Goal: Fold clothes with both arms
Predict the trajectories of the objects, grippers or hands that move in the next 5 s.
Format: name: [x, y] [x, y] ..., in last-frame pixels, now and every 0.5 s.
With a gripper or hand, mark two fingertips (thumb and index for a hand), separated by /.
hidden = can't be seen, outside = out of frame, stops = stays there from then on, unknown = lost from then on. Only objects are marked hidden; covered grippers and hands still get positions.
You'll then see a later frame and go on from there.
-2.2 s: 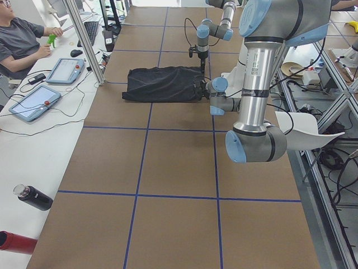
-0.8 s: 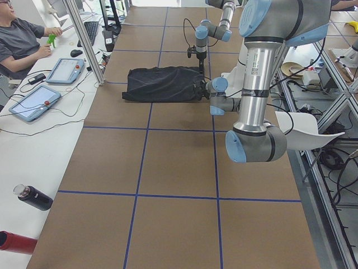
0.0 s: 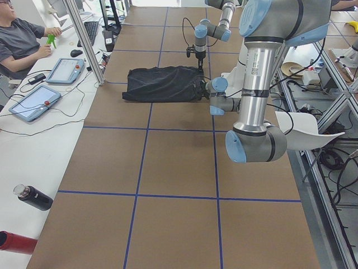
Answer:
black garment: [164, 85] [164, 84] [165, 84] [167, 83] [172, 82] [178, 82] [179, 81] [173, 81] [168, 81] [164, 81] [163, 81]
robot's left gripper: [202, 91]/[201, 91] [202, 91]/[202, 91] [202, 90]/[202, 89] [204, 87]/[204, 87] [217, 85]/[217, 85] [221, 84]/[221, 84] [207, 80]/[206, 80] [176, 70]/[176, 70] [158, 78]/[158, 78] [154, 83]/[154, 83] [152, 84]/[151, 83]
robot's right gripper: [201, 72]/[201, 69] [200, 71]/[201, 70] [200, 70]/[200, 69] [207, 65]/[207, 65] [217, 63]/[217, 62] [218, 61]/[218, 61] [204, 57]/[204, 56] [182, 56]/[182, 56] [163, 60]/[163, 60] [156, 61]/[157, 61] [155, 60]/[155, 60]

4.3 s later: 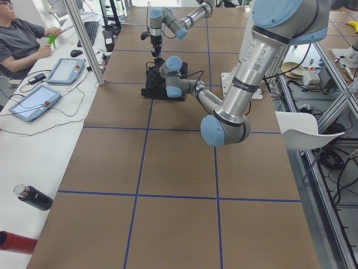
green-handled reacher stick: [53, 38] [53, 37] [53, 37] [52, 36] [51, 35] [45, 35] [41, 35] [37, 34] [34, 33] [28, 35] [22, 37]
hand on the left: [50, 45]/[51, 49] [50, 45]/[51, 48] [50, 44]/[51, 48] [49, 44]/[51, 48] [49, 44]/[51, 48] [49, 45]/[51, 48] [47, 43]/[50, 47] [45, 41]/[48, 46] [43, 39]/[46, 44] [39, 40]/[42, 44] [34, 41]/[38, 44]
hand on the right: [54, 34]/[58, 36] [56, 35]/[60, 39] [57, 36]/[60, 41] [56, 35]/[59, 40] [54, 35]/[57, 38] [48, 34]/[49, 36] [43, 33]/[43, 35] [38, 31]/[38, 33] [34, 29]/[33, 31] [28, 32]/[26, 33] [22, 34]/[20, 35]
robot's left gripper: [155, 82]/[155, 82] [152, 84]/[152, 84] [152, 84]/[149, 77] [151, 87]/[146, 74] [146, 93]/[143, 79] [141, 106]/[141, 92] [141, 125]/[142, 111] [141, 140]/[144, 126] [133, 163]/[142, 149] [138, 182]/[148, 165] [145, 198]/[154, 180]
robot's right gripper: [158, 62]/[158, 62] [155, 60]/[155, 60] [153, 60]/[155, 58] [150, 59]/[155, 54] [146, 50]/[150, 45] [149, 33]/[151, 27] [155, 27]/[156, 21] [162, 24]/[163, 18] [167, 17]/[169, 11] [175, 10]/[176, 5] [183, 7]/[183, 3]

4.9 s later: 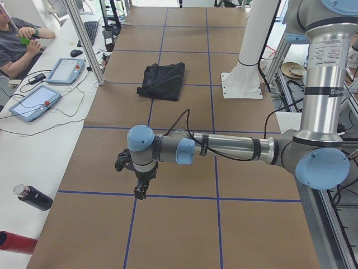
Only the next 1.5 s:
green-handled reacher stick: [22, 37] [20, 37] [17, 37] [15, 37]
hand on the left: [35, 40]/[39, 43] [31, 42]/[35, 45] [27, 44]/[31, 47] [23, 46]/[27, 49]
hand on the right: [22, 35]/[21, 36] [20, 32]/[19, 31] [18, 29]/[16, 26] [16, 26]/[14, 22]
robot's left gripper: [144, 197]/[154, 179] [146, 200]/[155, 182] [149, 203]/[158, 184] [149, 203]/[158, 184]

